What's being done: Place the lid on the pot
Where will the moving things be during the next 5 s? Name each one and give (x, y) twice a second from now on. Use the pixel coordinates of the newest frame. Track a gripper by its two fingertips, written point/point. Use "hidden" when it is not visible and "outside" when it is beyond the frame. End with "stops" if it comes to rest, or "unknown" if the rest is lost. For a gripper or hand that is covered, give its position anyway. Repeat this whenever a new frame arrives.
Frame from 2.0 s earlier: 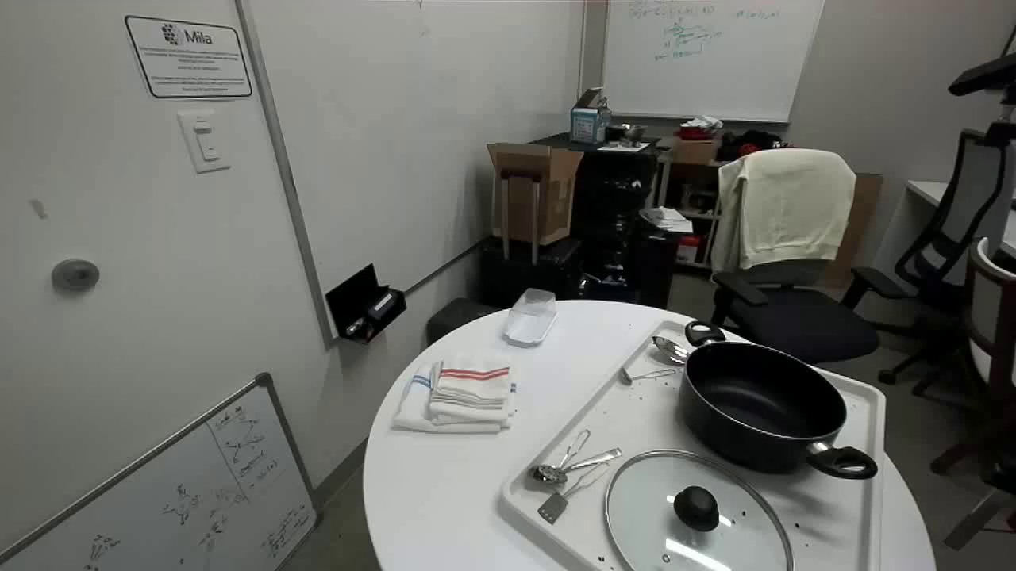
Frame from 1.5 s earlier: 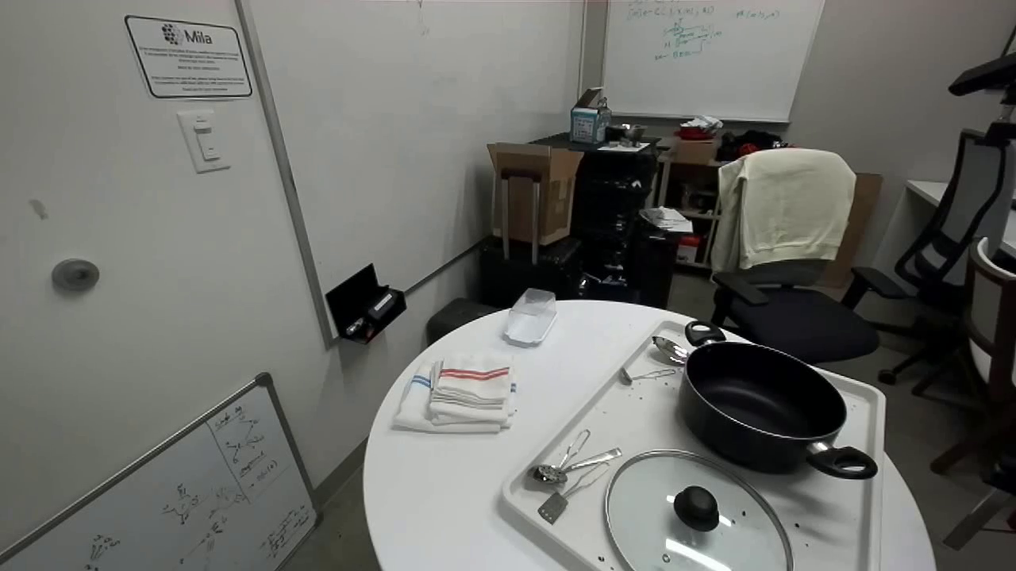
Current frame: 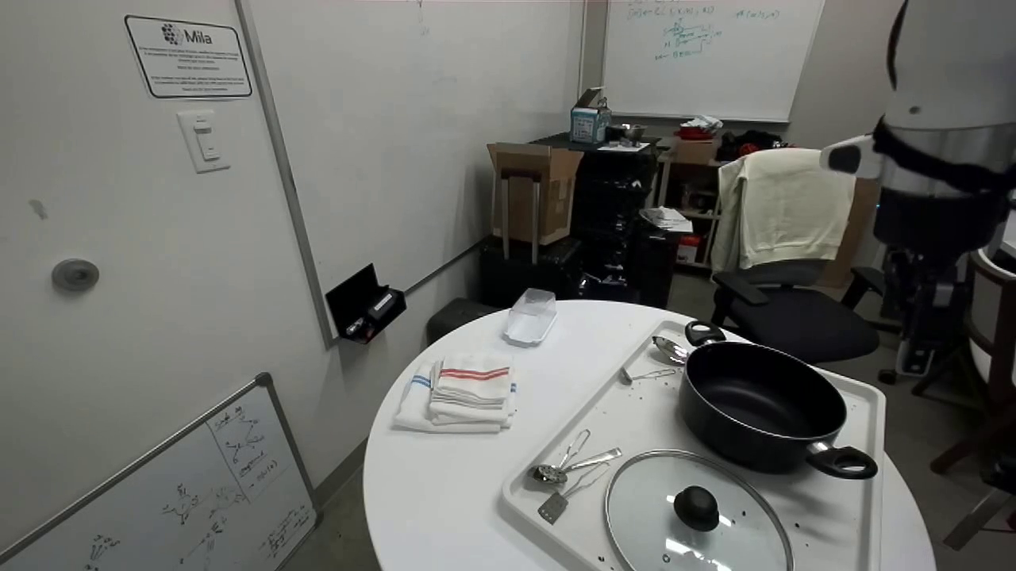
glass lid with black knob: (697, 520) (697, 520) (697, 520) (697, 520) (697, 520) (697, 520) (698, 519) (707, 509) (735, 477) (775, 437) (798, 396)
gripper: (887, 317)/(902, 368) (823, 369)/(838, 422) (766, 410)/(779, 464) (729, 447)/(741, 504) (703, 467)/(713, 525) (696, 481)/(703, 522) (697, 484)/(702, 514) (703, 471)/(710, 501) (726, 428)/(737, 459) (770, 388)/(785, 419) (794, 353)/(803, 378)

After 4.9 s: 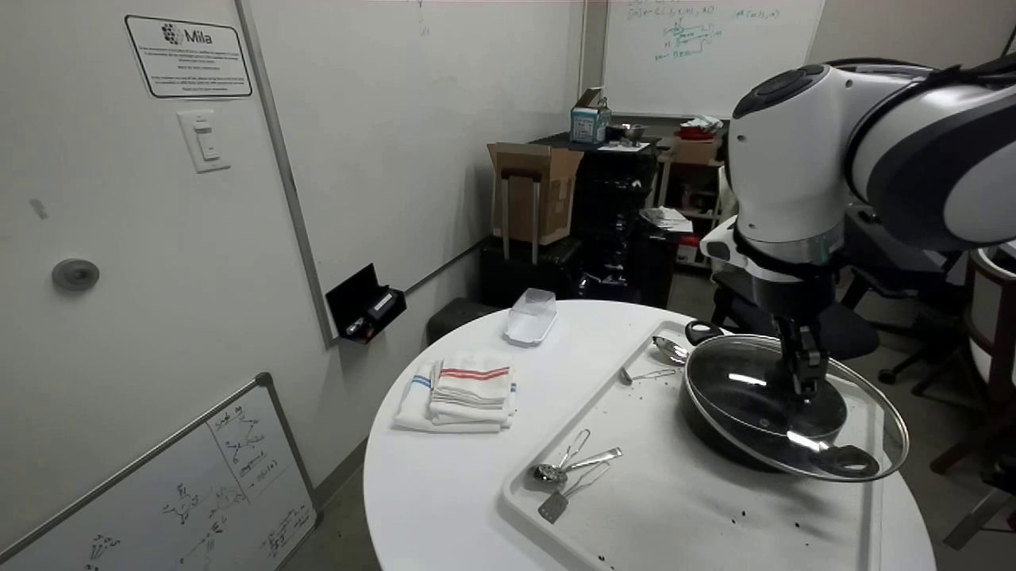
glass lid with black knob: (795, 404) (807, 376) (808, 373) (791, 376) (768, 384) (764, 383) (760, 382) (764, 382) stops
gripper: (789, 361)/(801, 388) (805, 337)/(810, 359) (809, 338)/(811, 358) (793, 344)/(792, 363) (773, 353)/(770, 371) (762, 356)/(758, 373) (766, 354)/(761, 371) (770, 354)/(764, 370) stops

